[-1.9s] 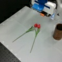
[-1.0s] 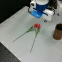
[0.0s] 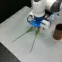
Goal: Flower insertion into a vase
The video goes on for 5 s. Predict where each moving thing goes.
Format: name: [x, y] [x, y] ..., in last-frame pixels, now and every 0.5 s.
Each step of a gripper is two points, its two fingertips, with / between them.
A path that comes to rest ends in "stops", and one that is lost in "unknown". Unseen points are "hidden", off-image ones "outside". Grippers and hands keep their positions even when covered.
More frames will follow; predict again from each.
gripper: [36, 25]/[43, 29] [36, 29]/[42, 32] [34, 33]/[40, 37] [33, 35]/[39, 40] [32, 36]/[39, 40] [33, 36]/[39, 40] [33, 36]/[39, 40] [33, 37]/[39, 41] [33, 37]/[39, 41] [33, 37]/[39, 41] [33, 37]/[39, 41]

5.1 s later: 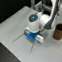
red tulip with green stem: [36, 37] [36, 37] [35, 37] [35, 38] [35, 38] [35, 38] [35, 35] [36, 31] [41, 25] [46, 19] [51, 16]
gripper: [33, 37]/[39, 41] [33, 38]/[37, 41] [33, 39]/[34, 39] [33, 39]/[34, 39] [34, 40]/[34, 40] [34, 39]/[34, 39] [33, 37]/[33, 37] [33, 33]/[34, 33] [37, 23]/[38, 23] [44, 18]/[44, 18] [51, 13]/[52, 13]

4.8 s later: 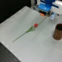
red tulip with green stem: [49, 15] [54, 19] [59, 22] hidden hidden hidden hidden hidden hidden [61, 27] [61, 28]
gripper: [49, 14]/[49, 14] [56, 12]/[56, 12] outside outside outside outside outside outside outside outside outside

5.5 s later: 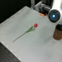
gripper: outside outside [61, 23]/outside [58, 21]/outside [55, 22]/outside [55, 22]/outside [55, 22]/outside [54, 24]/outside [55, 29]/outside [51, 26]/[59, 32] [39, 21]/[46, 25]

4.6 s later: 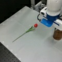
red tulip with green stem: [27, 32] [27, 32] [27, 32] [27, 32] [27, 32] [27, 32] [27, 32] [27, 32] [27, 32] [26, 32] [26, 31]
gripper: [47, 24]/[55, 29] [37, 20]/[44, 24] [27, 19]/[33, 22] [26, 21]/[31, 25] [25, 25]/[31, 28] [25, 28]/[31, 31] [26, 30]/[31, 33] [25, 30]/[30, 34] [25, 30]/[29, 34] [26, 31]/[27, 32] [26, 31]/[26, 31]

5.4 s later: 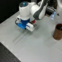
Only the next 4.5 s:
red tulip with green stem: [25, 30] [28, 27] [31, 24] [35, 21] [37, 20] [43, 19] [52, 19] [59, 18] [60, 18] [60, 19]
gripper: [26, 29]/[26, 30] [28, 27]/[29, 27] [32, 24]/[32, 24] [36, 21]/[37, 21] [37, 20]/[38, 20] [42, 18]/[43, 19] [53, 18]/[54, 19] [61, 17]/[61, 17] outside outside

